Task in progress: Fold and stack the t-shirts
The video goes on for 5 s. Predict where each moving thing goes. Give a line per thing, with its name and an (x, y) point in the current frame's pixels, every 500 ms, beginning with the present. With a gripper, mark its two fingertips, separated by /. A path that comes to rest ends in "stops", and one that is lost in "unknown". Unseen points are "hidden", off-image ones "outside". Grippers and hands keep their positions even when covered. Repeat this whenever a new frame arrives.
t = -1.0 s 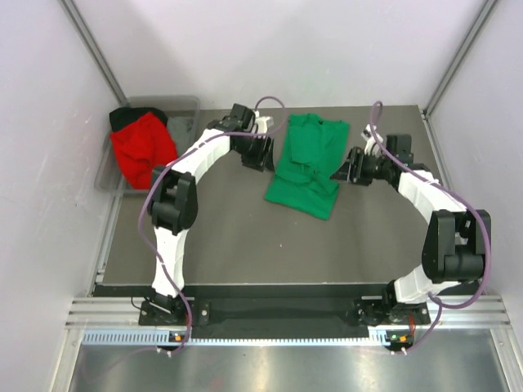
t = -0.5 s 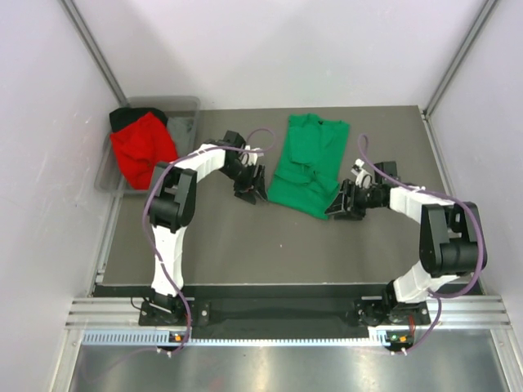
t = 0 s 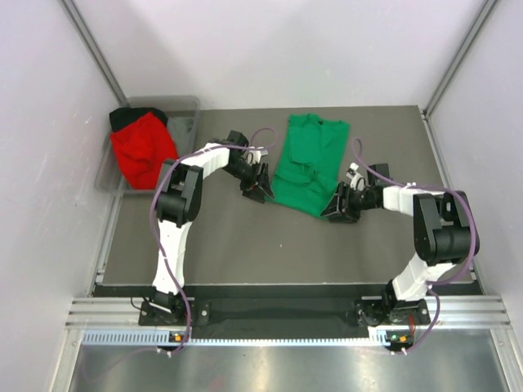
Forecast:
green t-shirt: (309, 166) (309, 166) (308, 163) (307, 161) (308, 164) (308, 162) (307, 156) (308, 148) stops
robot's left gripper: (266, 202)/(274, 199) (269, 202)/(273, 201) (269, 204)/(269, 204) (273, 192)/(273, 192) (275, 189)/(275, 189) (282, 155)/(282, 155) (280, 141)/(280, 141) (279, 121)/(280, 121) (261, 126)/(277, 129) (272, 143)/(280, 142) (285, 160)/(291, 157)
robot's right gripper: (321, 215)/(329, 220) (320, 216)/(323, 218) (330, 206)/(330, 207) (340, 194)/(340, 195) (342, 195)/(342, 195) (342, 168)/(342, 168) (338, 145)/(338, 145) (338, 128)/(339, 128) (334, 137)/(340, 138) (332, 141)/(345, 144) (329, 146)/(341, 152)

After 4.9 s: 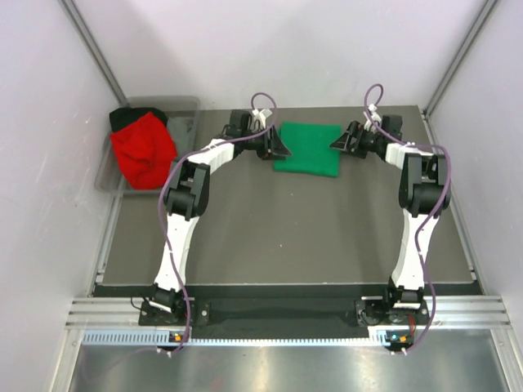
green t-shirt: (307, 149) (307, 149) (316, 166) (335, 189) (383, 227) (424, 257) (429, 258) stops
robot's left gripper: (285, 157)/(291, 154) (286, 158)/(291, 155) (283, 159)/(289, 156) (262, 141)/(270, 141) (253, 151)/(263, 152) (249, 150)/(260, 152) (248, 150)/(259, 152) (247, 149)/(258, 151) (220, 143)/(241, 150) (209, 159)/(233, 167) (209, 164)/(233, 173)
robot's right gripper: (330, 146)/(342, 152) (323, 148)/(332, 153) (331, 158)/(331, 158) (356, 198)/(356, 198) (422, 245)/(422, 245) (458, 260)/(459, 260) (462, 257)/(463, 257) (459, 255)/(485, 255) (410, 202)/(441, 191) (362, 161)/(390, 154) (405, 196)/(435, 194)

